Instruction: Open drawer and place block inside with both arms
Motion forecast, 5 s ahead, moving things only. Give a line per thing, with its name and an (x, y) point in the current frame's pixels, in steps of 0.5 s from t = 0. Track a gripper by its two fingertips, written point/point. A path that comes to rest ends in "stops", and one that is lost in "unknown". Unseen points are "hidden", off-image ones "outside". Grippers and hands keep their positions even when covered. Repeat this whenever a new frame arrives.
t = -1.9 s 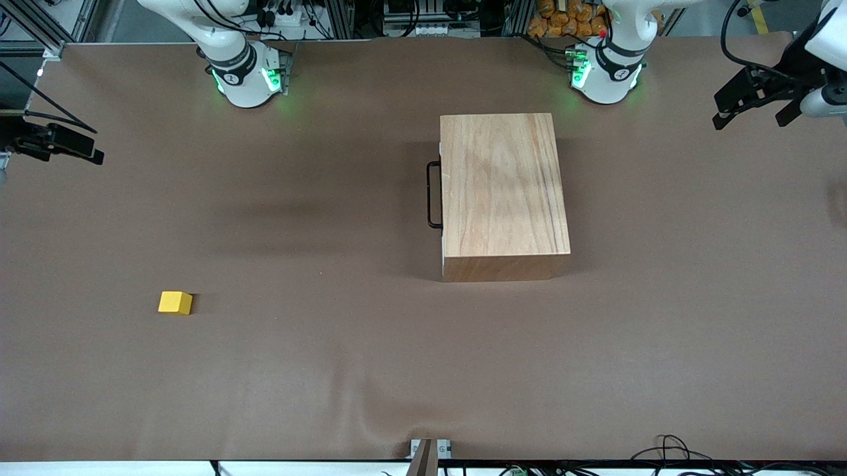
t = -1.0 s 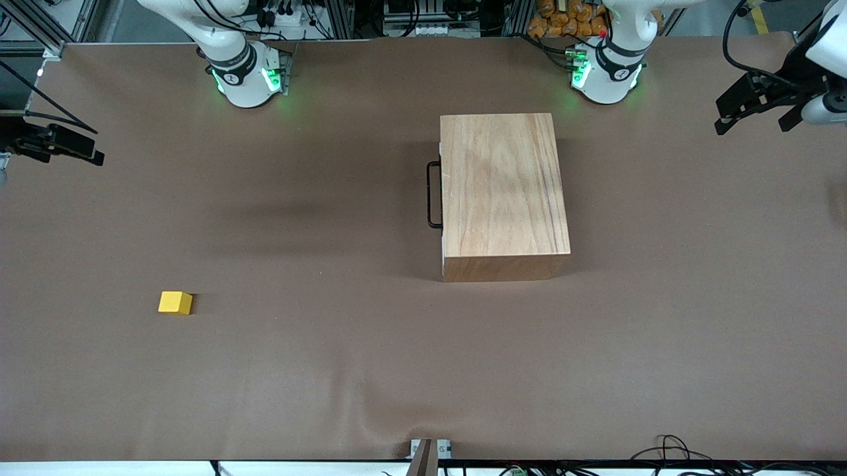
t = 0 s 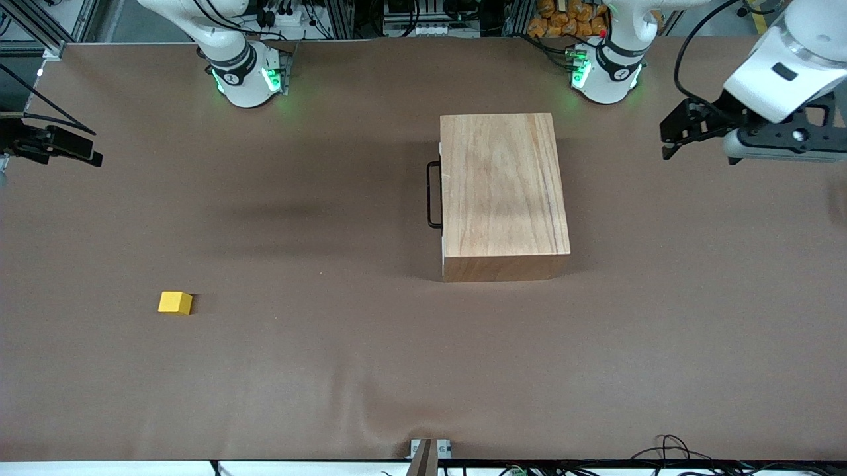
robot's left gripper: (668, 154)/(729, 158) (596, 159)/(652, 159) (536, 163)/(589, 157) (481, 176)/(529, 167) (412, 186)/(455, 175) (379, 177)/(417, 166) (388, 180)/(423, 168) (397, 189)/(430, 176) (400, 189)/(432, 181) (399, 195)/(431, 189) (387, 201)/(420, 197)

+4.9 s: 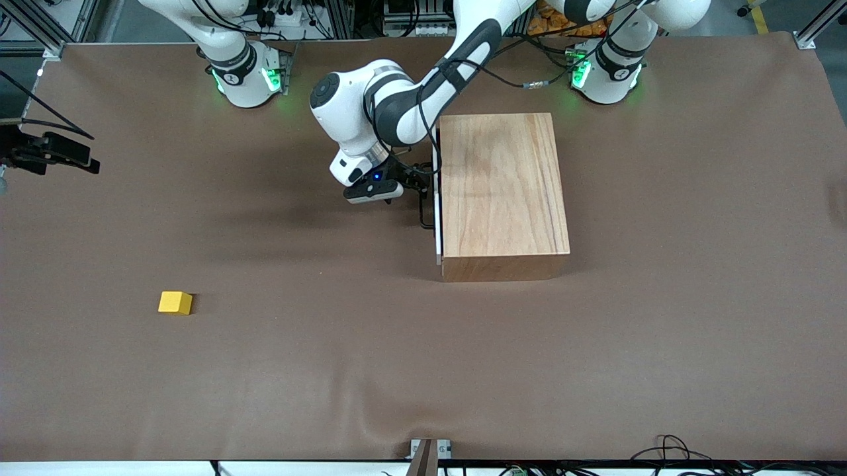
wooden drawer with black handle: (486, 194) (473, 194) (464, 194) (456, 194) (451, 194) (446, 194) (435, 194) (426, 194) stops
robot's left gripper: (390, 200)/(423, 195) (375, 203)/(409, 200) (366, 202)/(401, 200) (360, 197)/(394, 198) (357, 194)/(390, 197) (353, 192)/(387, 196) (339, 188)/(374, 194) (330, 185)/(365, 193) (324, 177)/(359, 185) (322, 182)/(363, 189) (450, 202)/(506, 195)
robot's right gripper: (48, 170)/(97, 169) (90, 225)/(133, 225) (119, 252)/(159, 251) (119, 252)/(159, 251) (119, 252)/(159, 251) (120, 253)/(160, 252) (128, 261)/(167, 260) (148, 294)/(185, 293) (141, 306)/(180, 303) (148, 305)/(184, 302) (156, 306)/(181, 305)

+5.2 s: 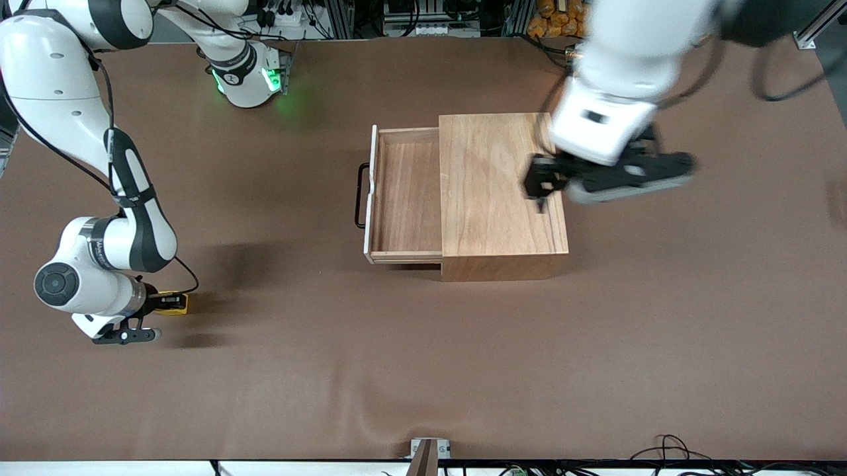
yellow block: (173, 303) (173, 304) (178, 295) (204, 271) (222, 255) (247, 239) (292, 224) (337, 220) (381, 216) (401, 214) (402, 213)
robot's left gripper: (533, 209)/(591, 198) (693, 205)/(749, 186) (769, 183)/(824, 163) (774, 159)/(827, 139) (734, 162)/(790, 147) (755, 160)/(816, 151) (754, 160)/(812, 154) (749, 163)/(806, 157) (685, 164)/(739, 163) (672, 155)/(728, 153) (732, 154)/(786, 148)
robot's right gripper: (159, 306)/(180, 305) (159, 307)/(181, 305) (164, 299)/(186, 296) (189, 276)/(210, 272) (188, 253)/(210, 250) (237, 241)/(261, 239) (280, 224)/(305, 224) (346, 203)/(370, 199) (381, 212)/(404, 207) (391, 215)/(412, 211) (370, 222)/(408, 215)

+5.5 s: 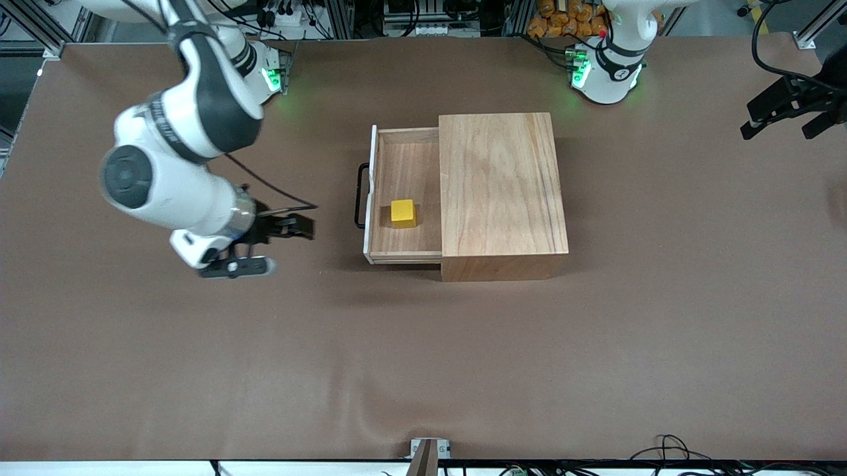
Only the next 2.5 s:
robot's left gripper: (746, 135)/(803, 134) (719, 133)/(777, 134) (719, 122)/(779, 122) (720, 113)/(780, 112) (729, 106)/(789, 103) (746, 98)/(806, 93)
robot's right gripper: (271, 238)/(312, 234) (189, 236)/(231, 231) (119, 171)/(168, 165) (65, 147)/(114, 141) (77, 143)/(128, 141) (66, 145)/(118, 145)

